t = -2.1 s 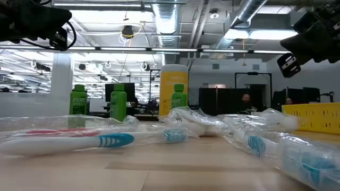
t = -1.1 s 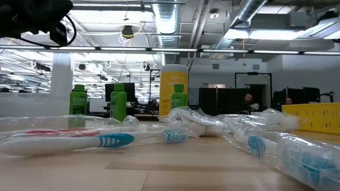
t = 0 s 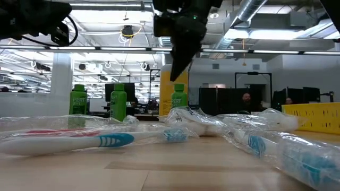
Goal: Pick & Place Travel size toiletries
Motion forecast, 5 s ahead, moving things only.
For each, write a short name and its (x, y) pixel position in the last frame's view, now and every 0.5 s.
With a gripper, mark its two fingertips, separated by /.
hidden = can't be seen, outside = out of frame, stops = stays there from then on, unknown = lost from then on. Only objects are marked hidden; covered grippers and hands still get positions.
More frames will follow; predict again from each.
small green shampoo bottle: (179, 103) (179, 103) (179, 103) (179, 103) (182, 100) (186, 94) (205, 85) (276, 73) (314, 91) (336, 102) hidden
robot's right gripper: (174, 78)/(173, 81) (171, 80)/(171, 83) (175, 85)/(175, 88) (175, 86)/(175, 88) (175, 89)/(175, 91) (182, 94)/(182, 94) (195, 67)/(194, 69) (276, 61)/(275, 63) (336, 82)/(333, 83) (328, 100)/(324, 102) (325, 108)/(320, 111)

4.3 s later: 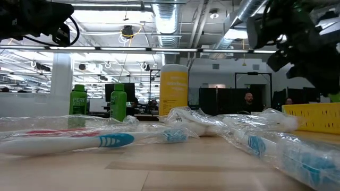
small green shampoo bottle: (118, 103) (118, 103) (118, 103) (118, 103) (118, 103) (118, 103) (118, 103) (118, 103) (162, 85) (205, 66) (248, 47)
robot's right gripper: (334, 96)/(329, 98) (324, 106)/(320, 108) (303, 90)/(300, 94) (183, 20)/(184, 28) (126, 45)/(131, 57) (106, 74)/(113, 82) (115, 87)/(122, 93) (114, 86)/(120, 91) (116, 87)/(117, 89) (140, 44)/(141, 47) (237, 37)/(238, 39)

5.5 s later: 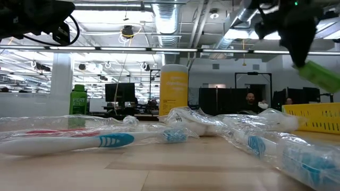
small green shampoo bottle: (319, 76) (324, 90) (328, 105) hidden hidden hidden hidden hidden hidden hidden hidden
small green shampoo bottle: (78, 107) (78, 107) (78, 107) (78, 107) (78, 107) (78, 107) (78, 107) (78, 107) (78, 107) (131, 32) (158, 18)
robot's left gripper: (74, 7)/(74, 7) (74, 7)/(74, 7) (74, 7)/(74, 7) (86, 10)/(86, 10) outside (86, 83)/(93, 80) (87, 89)/(91, 87) (82, 93)/(86, 92) (85, 91)/(86, 91) (128, 21)/(128, 15) outside
robot's right gripper: (299, 70)/(298, 70) (311, 94)/(310, 94) (319, 106)/(315, 106) (285, 75)/(283, 79) (254, 4)/(252, 16) outside/(251, 3) outside/(250, 5) outside/(250, 5) outside/(250, 5) (217, 1)/(217, 15) outside/(168, 16)

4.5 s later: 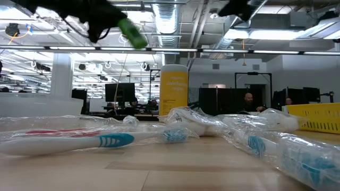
small green shampoo bottle: (131, 32) (158, 18) (184, 3) (186, 1) (269, 33) (324, 76) (331, 94) hidden hidden hidden hidden
robot's left gripper: (128, 21)/(128, 15) outside outside outside outside outside outside (117, 12)/outside (89, 91)/(82, 76) (68, 130)/(56, 126) (72, 141)/(60, 144)
robot's right gripper: (217, 1)/(217, 15) outside/(168, 16) outside/(170, 11) outside/(173, 1) (262, 43)/(263, 46) outside outside (310, 88)/(323, 88) (283, 70)/(294, 73) (283, 70)/(292, 73) (281, 71)/(289, 73)

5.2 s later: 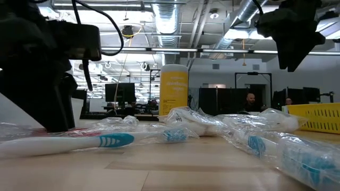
wrapped red and white toothbrush: (57, 131) (76, 91) (87, 67) hidden hidden hidden hidden hidden hidden hidden hidden
wrapped grey and white toothbrush: (128, 122) (128, 122) (128, 122) (128, 122) (128, 122) (128, 122) (128, 122) (128, 122) (127, 123) (122, 123) (127, 103)
robot's left gripper: (70, 143)/(65, 147) (98, 112)/(98, 112) (88, 62)/(88, 61) (61, 91)/(62, 91) (55, 94)/(67, 92) (115, 58)/(123, 48) (146, 75)/(132, 70) (139, 112)/(117, 111) (137, 129)/(112, 131) (128, 128)/(122, 129) (138, 113)/(137, 113)
robot's right gripper: (281, 71)/(289, 73) (282, 71)/(287, 73) (277, 69)/(282, 72) (276, 69)/(281, 71) (274, 68)/(280, 72) (269, 66)/(275, 70) (269, 65)/(275, 69) (270, 60)/(275, 66) (261, 55)/(266, 62) stops

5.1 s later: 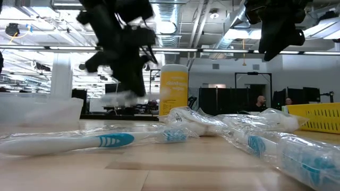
wrapped grey and white toothbrush: (128, 99) (99, 54) (63, 82) hidden hidden hidden hidden hidden hidden hidden hidden
wrapped blue and white toothbrush: (93, 141) (93, 141) (93, 141) (93, 141) (93, 141) (93, 141) (93, 141) (95, 141) (102, 138) (110, 135) (117, 94)
robot's left gripper: (145, 95)/(144, 95) (107, 49)/(108, 49) (71, 81)/(71, 81) (54, 98)/(54, 98) (47, 100)/(60, 100) (103, 54)/(110, 43) (96, 27)/outside (116, 93)/(109, 80) (107, 141)/(99, 143) (92, 154)/(91, 155) (111, 101)/(111, 101)
robot's right gripper: (260, 54)/(265, 61) (252, 53)/(258, 60) (247, 51)/(252, 59) stops

